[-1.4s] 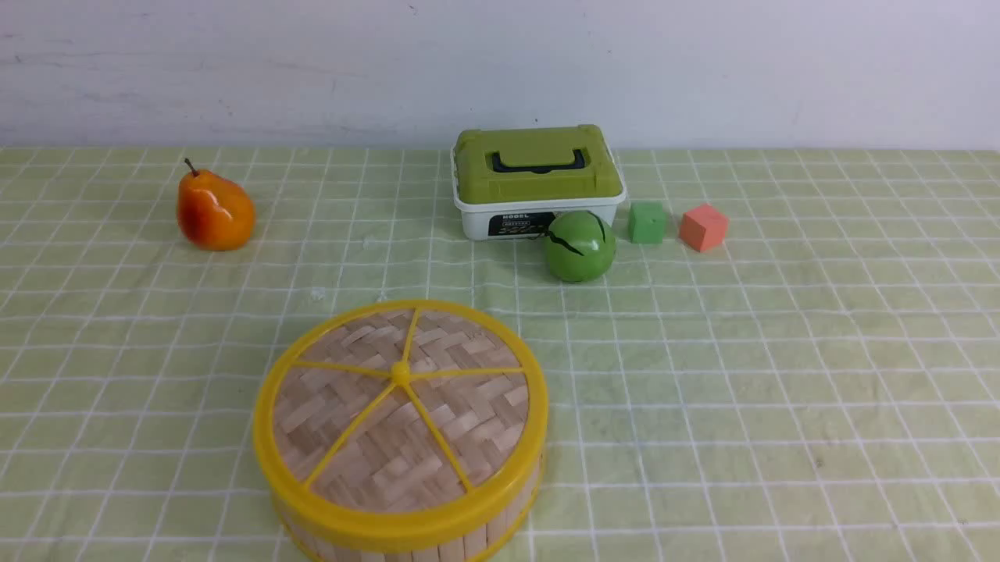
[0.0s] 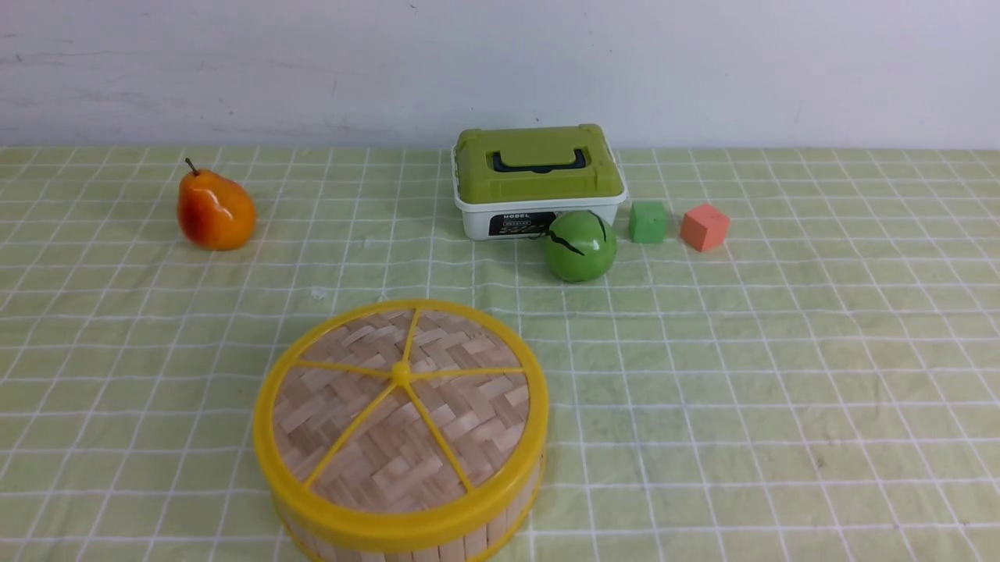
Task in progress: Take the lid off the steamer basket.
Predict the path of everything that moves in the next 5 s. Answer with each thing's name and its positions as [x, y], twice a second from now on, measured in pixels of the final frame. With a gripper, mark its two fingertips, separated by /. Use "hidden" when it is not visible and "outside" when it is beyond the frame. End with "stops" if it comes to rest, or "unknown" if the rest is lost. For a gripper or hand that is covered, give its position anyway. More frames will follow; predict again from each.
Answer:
yellow-rimmed woven steamer lid: [402, 418] [402, 418] [402, 418] [402, 418] [402, 418] [402, 418] [402, 418] [402, 418] [413, 390] [470, 250] [751, 323]
robot's right gripper: outside outside outside outside outside [844, 257]/[846, 256] [506, 309]/[516, 301] [341, 379]/[391, 340] [369, 385]/[380, 376] [393, 251]/[403, 243] [784, 245]/[796, 241]

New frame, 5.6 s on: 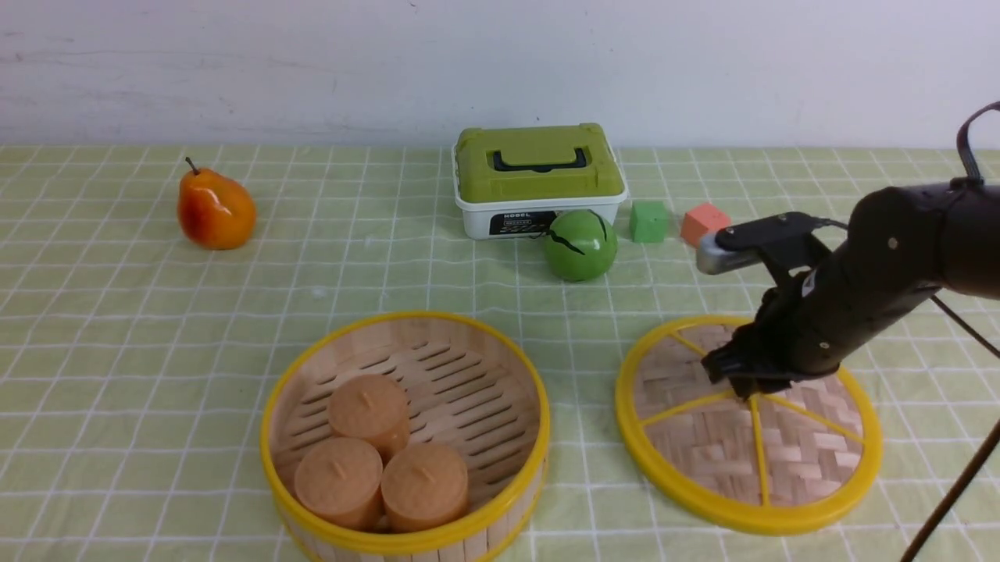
robot's right gripper: [725, 374]/[745, 372] [786, 221]/[849, 216] outside outside outside outside outside stops

